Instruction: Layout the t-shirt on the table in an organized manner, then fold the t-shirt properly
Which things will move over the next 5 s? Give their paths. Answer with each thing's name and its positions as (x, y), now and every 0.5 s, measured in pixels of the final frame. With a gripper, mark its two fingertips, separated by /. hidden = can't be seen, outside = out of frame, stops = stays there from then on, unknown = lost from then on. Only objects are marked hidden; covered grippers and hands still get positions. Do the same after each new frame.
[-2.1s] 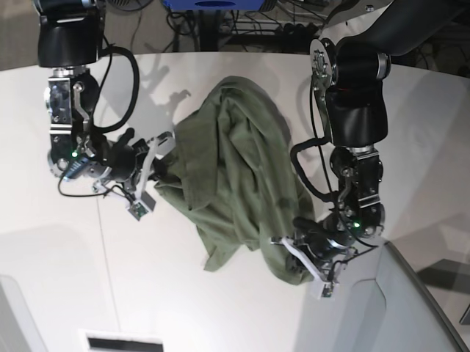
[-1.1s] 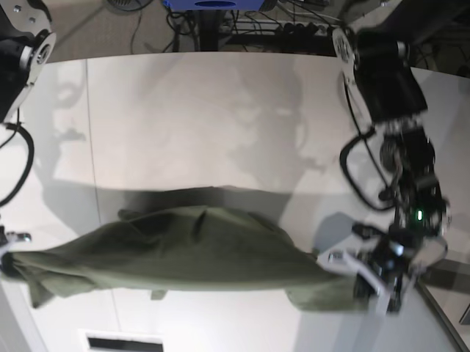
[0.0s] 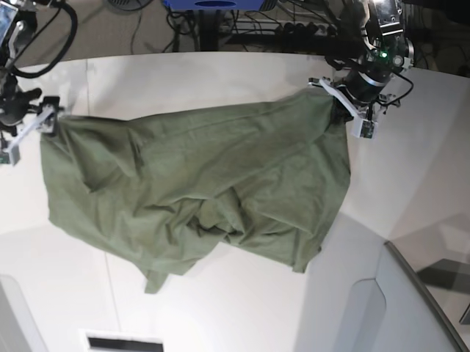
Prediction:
green t-shirt: (202, 182) (202, 182) (203, 182) (197, 195) (180, 233) (175, 273) (189, 299) (200, 308) (211, 314) (206, 308) (202, 302)
robot's left gripper: (336, 122)/(335, 122) (333, 113)/(333, 113) (333, 116)/(333, 116) (336, 124)/(335, 124) (373, 218)/(372, 218) (403, 328)/(402, 328) outside outside outside outside outside
robot's right gripper: (61, 140)/(32, 140) (96, 172)/(74, 177) (96, 169)/(92, 171) (43, 189)/(43, 189) outside outside outside outside outside outside outside

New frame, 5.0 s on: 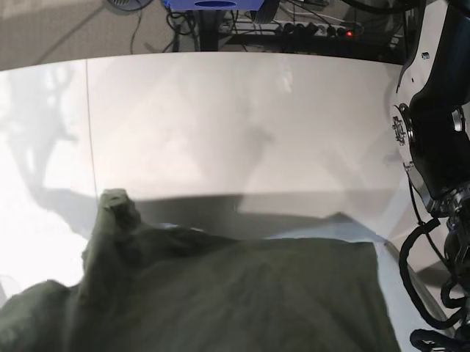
green t-shirt: (202, 302) (198, 304) (172, 331) (181, 290) (199, 238) (204, 209) (207, 198) (208, 197) (209, 194) (211, 187) (214, 181)
robot's left gripper: outside outside outside (340, 292)/(339, 292) (333, 187)/(332, 187) (337, 130)/(337, 130) (347, 128)/(338, 121) (386, 127)/(369, 117) (343, 135)/(343, 135) (345, 113)/(345, 113) (360, 103)/(360, 103)
robot's right gripper: outside outside outside (18, 290)/(18, 290) (38, 194)/(38, 194) (51, 127)/(51, 127) (63, 122)/(38, 123) (56, 155)/(30, 156) (62, 165)/(57, 165) (66, 141)/(66, 141) (78, 102)/(78, 102)

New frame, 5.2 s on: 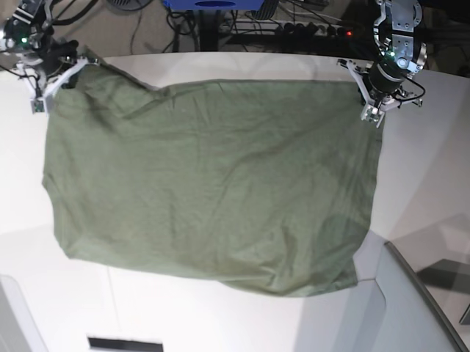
robot's left gripper: (368, 102)/(368, 102) (379, 134)/(379, 134) (369, 132)/(369, 132) (365, 140)/(365, 140) (413, 114)/(413, 114) (416, 105)/(404, 105) (417, 104)/(405, 105) (410, 96)/(397, 97) (392, 91)/(367, 93) (376, 100)/(371, 101) (379, 99)/(377, 99)
robot's right gripper: (76, 92)/(76, 92) (60, 154)/(60, 154) (69, 146)/(69, 146) (62, 151)/(61, 151) (58, 132)/(30, 129) (60, 118)/(40, 114) (74, 99)/(54, 95) (69, 94)/(68, 94) (69, 94)/(68, 94) (69, 93)/(68, 93) (57, 93)/(56, 93)

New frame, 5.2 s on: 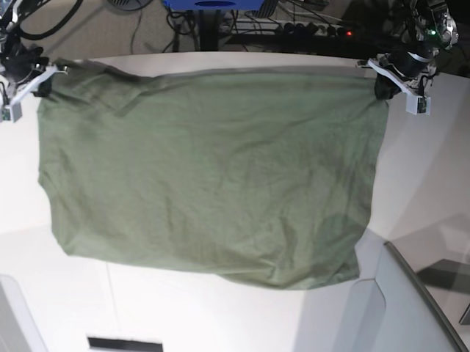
green t-shirt: (214, 172) (213, 184) (213, 195) (213, 205) stops
robot's left gripper: (382, 97)/(381, 97) (384, 138)/(383, 138) (359, 173)/(357, 173) (355, 176)/(354, 176) (354, 178)/(353, 178) (414, 183)/(387, 192) (441, 139)/(413, 147) (441, 139)/(415, 149) (441, 139)/(415, 149) (434, 127)/(409, 138) (432, 123)/(407, 133)
robot's right gripper: (49, 99)/(49, 99) (52, 144)/(51, 144) (55, 190)/(55, 190) (65, 200)/(64, 200) (64, 208)/(63, 208) (48, 219)/(31, 218) (67, 194)/(51, 193) (62, 193)/(62, 193) (88, 235)/(87, 235) (110, 242)/(109, 242) (121, 261)/(120, 261)

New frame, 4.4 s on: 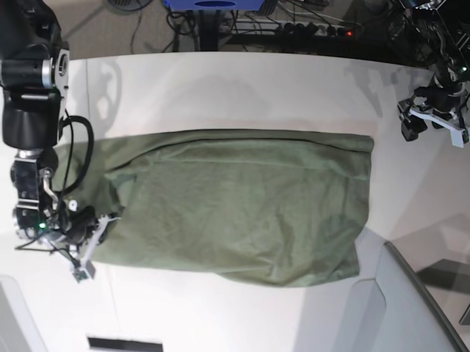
robot's left gripper: (434, 127)/(409, 137) (433, 126)/(408, 136) (407, 122)/(379, 128) (382, 116)/(358, 127) (373, 138)/(362, 145) (390, 125)/(373, 143) (372, 138)/(360, 151) (368, 138)/(359, 147) (362, 138)/(361, 139) stops
robot's right gripper: (105, 241)/(105, 241) (121, 255)/(120, 255) (104, 255)/(90, 258) (55, 185)/(37, 180) (53, 155)/(38, 151) (58, 146)/(44, 142) (58, 146)/(44, 142) (58, 146)/(44, 142) (58, 146)/(44, 142) (58, 145)/(44, 141) (61, 147)/(41, 134)

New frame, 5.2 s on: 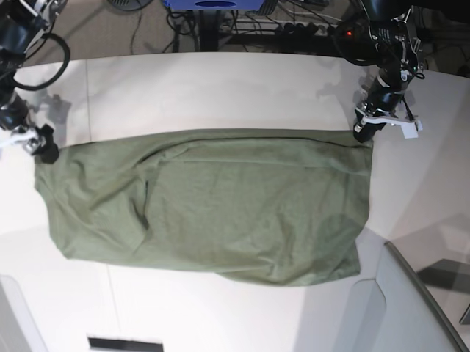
green t-shirt: (213, 204) (213, 203) (213, 203) (215, 201) (214, 210) (219, 196) (220, 178) (220, 164) (223, 152) stops
robot's left gripper: (362, 136)/(361, 136) (362, 134)/(362, 134) (363, 134)/(362, 135) (366, 136)/(366, 136) (383, 162)/(382, 162) (385, 139)/(384, 140) (380, 116)/(379, 116) (380, 102)/(380, 102) (381, 90)/(381, 90) (384, 92)/(384, 92) (384, 92)/(384, 93)
robot's right gripper: (55, 162)/(38, 146) (61, 170)/(50, 160) (54, 173)/(44, 161) (51, 163)/(51, 163) (27, 193)/(27, 192) (35, 170)/(34, 170) (49, 141)/(49, 141) (53, 112)/(52, 112) (57, 105)/(57, 105) (52, 101)/(52, 101) (53, 101)/(52, 100)

